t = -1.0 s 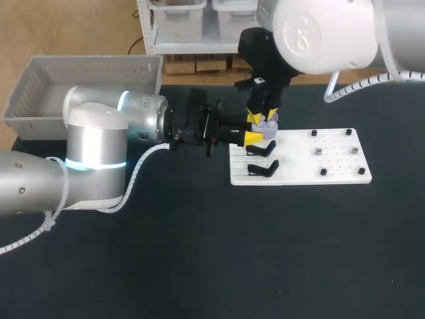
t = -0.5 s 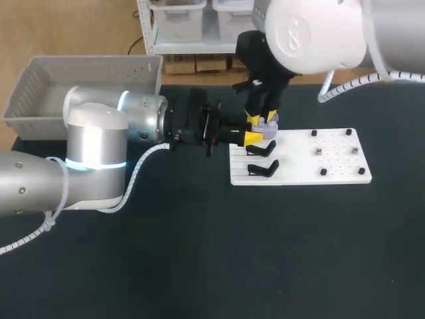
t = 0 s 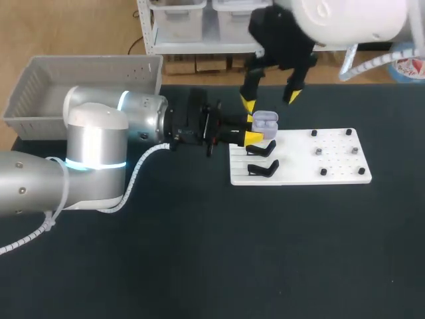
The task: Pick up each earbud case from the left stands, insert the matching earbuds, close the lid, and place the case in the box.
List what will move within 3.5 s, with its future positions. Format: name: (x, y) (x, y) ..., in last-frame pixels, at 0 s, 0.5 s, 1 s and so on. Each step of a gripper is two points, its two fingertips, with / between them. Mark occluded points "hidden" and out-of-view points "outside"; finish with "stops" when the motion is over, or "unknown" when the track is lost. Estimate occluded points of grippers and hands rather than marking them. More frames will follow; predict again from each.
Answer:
purple earbud case: (265, 126) (265, 126) (265, 126) (261, 126) (238, 112) (216, 97) (163, 80) (118, 68)
robot's left gripper: (263, 127)/(262, 135) (263, 127)/(262, 135) (263, 127)/(262, 135) (263, 127)/(262, 136) (262, 128)/(261, 136) (227, 107)/(228, 114) (150, 70)/(155, 78) (93, 72)/(99, 78)
robot's right gripper: (252, 110)/(286, 102) (261, 99)/(302, 101) (267, 115)/(307, 116) (270, 119)/(310, 120) (278, 105)/(323, 101) (291, 115)/(338, 111) stops

